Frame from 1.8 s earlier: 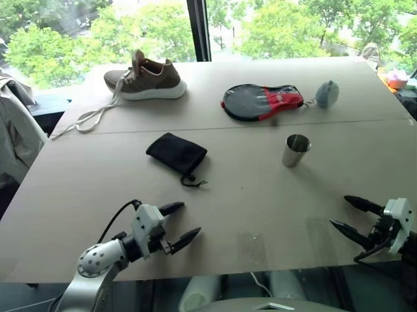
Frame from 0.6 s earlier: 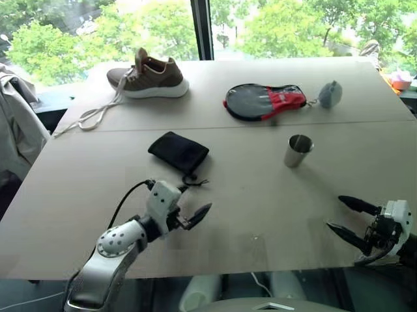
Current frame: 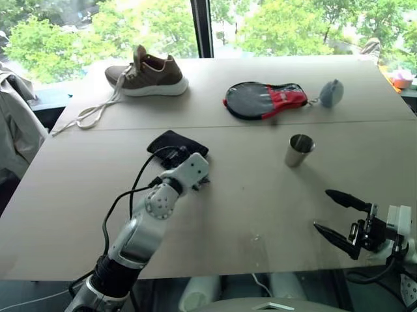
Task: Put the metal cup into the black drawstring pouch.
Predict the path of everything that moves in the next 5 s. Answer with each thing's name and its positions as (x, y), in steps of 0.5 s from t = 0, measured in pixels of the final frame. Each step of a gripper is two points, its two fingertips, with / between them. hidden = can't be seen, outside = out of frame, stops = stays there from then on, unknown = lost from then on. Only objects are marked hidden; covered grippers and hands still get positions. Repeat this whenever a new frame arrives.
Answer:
black drawstring pouch: (177, 153) (176, 151) (169, 148) (164, 144) (175, 140) (196, 135) (212, 133) (221, 135) (230, 137) (233, 138) (235, 144)
metal cup: (297, 150) (297, 150) (297, 150) (297, 150) (297, 150) (297, 150) (295, 146) (278, 129) (260, 112) (258, 124) (254, 140)
left gripper: (184, 150)/(205, 168) (169, 138)/(190, 146) (150, 138)/(167, 144) (152, 140)/(163, 143) (169, 138)/(176, 140) (194, 133)/(200, 136) (213, 130)/(218, 133) (224, 130)/(229, 134) (236, 130)/(240, 134) (243, 130)/(247, 135) (250, 133)/(253, 137)
right gripper: (325, 191)/(313, 224) (327, 190)/(314, 222) (328, 189)/(314, 218) (328, 187)/(314, 216) (322, 170)/(310, 201) (312, 145)/(303, 178) (293, 138)/(292, 165) (276, 125)/(272, 143) (259, 112)/(252, 122) (255, 124)/(249, 132) (252, 141)/(246, 150)

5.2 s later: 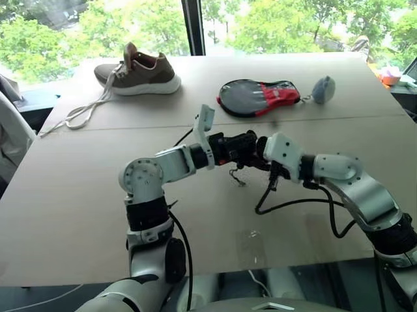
black drawstring pouch: (236, 148) (237, 134) (242, 134) (249, 137) (258, 143) (266, 141) (267, 136) (265, 128) (263, 120) (273, 132) (275, 138)
left gripper: (252, 135)/(255, 138) (257, 128)/(260, 133) (260, 135)/(264, 139) (265, 135)/(268, 140) (265, 134)/(268, 137) (266, 133)/(269, 136) (265, 127)/(269, 131) (264, 118)/(267, 122) (262, 109)/(266, 114) (278, 126)/(282, 131) (280, 135)/(286, 139)
right gripper: (248, 149)/(242, 161) (251, 133)/(246, 140) (254, 137)/(248, 146) (255, 142)/(250, 151) (259, 141)/(254, 153) (265, 138)/(259, 153) (272, 138)/(266, 153) (283, 138)/(275, 152) (294, 138)/(284, 151) (301, 138)/(290, 151) (297, 144)/(287, 155)

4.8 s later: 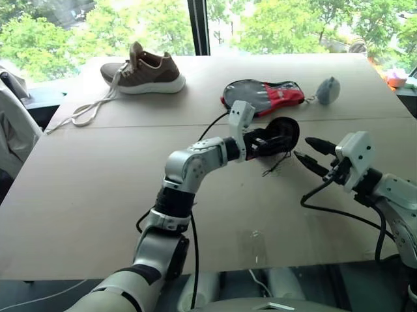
black drawstring pouch: (274, 136) (276, 139) (278, 142) (282, 141) (286, 141) (289, 126) (280, 119) (275, 117) (276, 116) (275, 105) (259, 104)
left gripper: (285, 135)/(289, 139) (272, 135)/(281, 140) (259, 135)/(274, 141) (250, 117)/(267, 119) (237, 94)/(258, 92) (251, 79)/(271, 81) (269, 74)/(284, 85) (282, 76)/(289, 85) (283, 81)/(288, 86) (282, 72)/(287, 78) (259, 57)/(270, 62)
right gripper: (305, 139)/(293, 151) (286, 152)/(278, 160) (267, 165)/(263, 168) (284, 145)/(281, 150) (307, 120)/(308, 125) (312, 65)/(311, 71) (296, 52)/(294, 58) (285, 48)/(284, 55) (287, 30)/(285, 37) outside outside

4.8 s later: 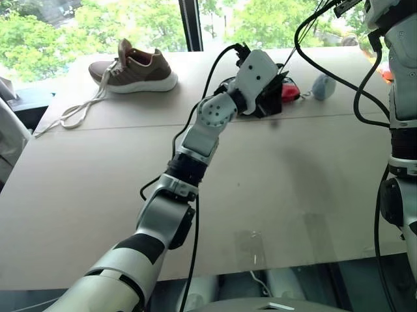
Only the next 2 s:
black drawstring pouch: (265, 96) (249, 115) (231, 128) (212, 119) (219, 121)
left gripper: (283, 65)/(288, 72) (224, 45)/(243, 47) (176, 41)/(204, 40) (168, 105)/(191, 110) (163, 173)/(184, 189)
right gripper: outside outside (310, 28)/(302, 42) (331, 132)/(315, 161) (359, 167)/(338, 184)

